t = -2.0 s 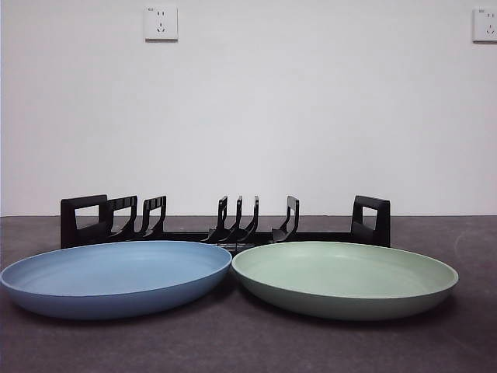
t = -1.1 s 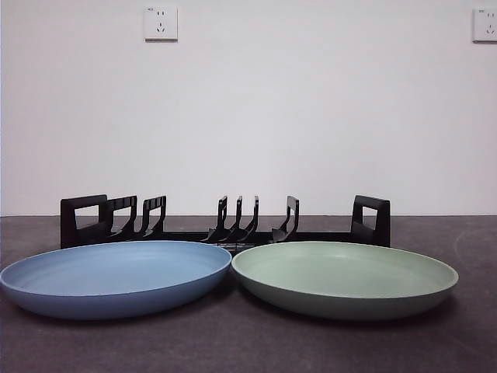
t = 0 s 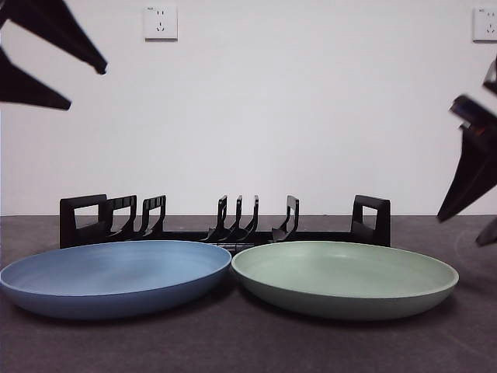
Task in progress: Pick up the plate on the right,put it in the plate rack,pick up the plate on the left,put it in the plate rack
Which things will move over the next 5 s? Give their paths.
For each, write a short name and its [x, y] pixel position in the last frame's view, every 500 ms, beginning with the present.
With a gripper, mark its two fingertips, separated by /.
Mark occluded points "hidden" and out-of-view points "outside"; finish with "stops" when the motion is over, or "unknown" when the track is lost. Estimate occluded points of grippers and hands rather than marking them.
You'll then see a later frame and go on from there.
green plate: [345, 280] [347, 280] [353, 263] [327, 193] [308, 162] [300, 170] [257, 176] [218, 90] [170, 87] [141, 140] [139, 170]
left gripper: [103, 72]/[68, 106] [121, 79]/[84, 108] [130, 85]/[100, 111] [176, 97]/[160, 112] [209, 119]/[197, 164] [223, 169]/[218, 203] [228, 175]/[227, 199] [234, 72]/[239, 80] [175, 48]/[182, 53] [145, 99]/[151, 102] [144, 131]/[153, 132]
right gripper: [440, 220]/[478, 243] [431, 282]/[453, 288] [435, 260]/[449, 261] [411, 187]/[427, 191] [387, 153]/[403, 161] [379, 157]/[395, 163] [367, 124]/[385, 156] [400, 3]/[435, 24] [400, 0]/[440, 22] [400, 0]/[440, 22] [396, 0]/[435, 23]

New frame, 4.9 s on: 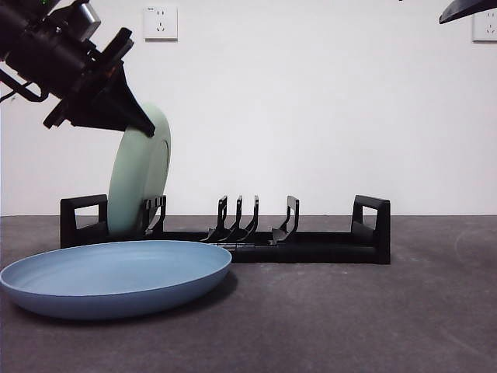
blue plate: [116, 279] [116, 279] [116, 279] [116, 279] [116, 271] [165, 190] [211, 140] [243, 134] [279, 131] [297, 95] [296, 93]
left gripper: [145, 131]/[152, 134] [138, 132]/[161, 117] outside outside outside outside [220, 76]/[209, 99] [242, 116]/[235, 141] [280, 130]/[280, 151] [306, 58]/[313, 67] [307, 43]/[314, 46]
right gripper: [400, 0]/[440, 22] [365, 4]/[400, 35] [264, 145]/[301, 174] [215, 240]/[248, 261] [224, 271]/[238, 274] [268, 203]/[279, 205] [309, 155]/[319, 158] [339, 129]/[352, 131] [368, 69]/[394, 80] outside outside

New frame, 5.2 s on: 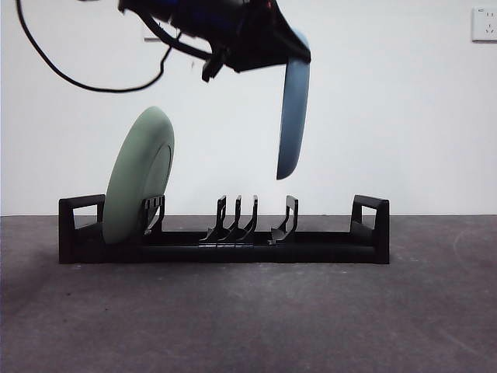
blue plate: [294, 104] [280, 160] [281, 176] [290, 180] stops
left gripper: [302, 58]/[309, 61] [292, 118]/[300, 120] [287, 138]/[300, 137] [258, 104]/[283, 94] [210, 2]/[225, 0] outside outside [19, 29]/[28, 17] outside outside outside

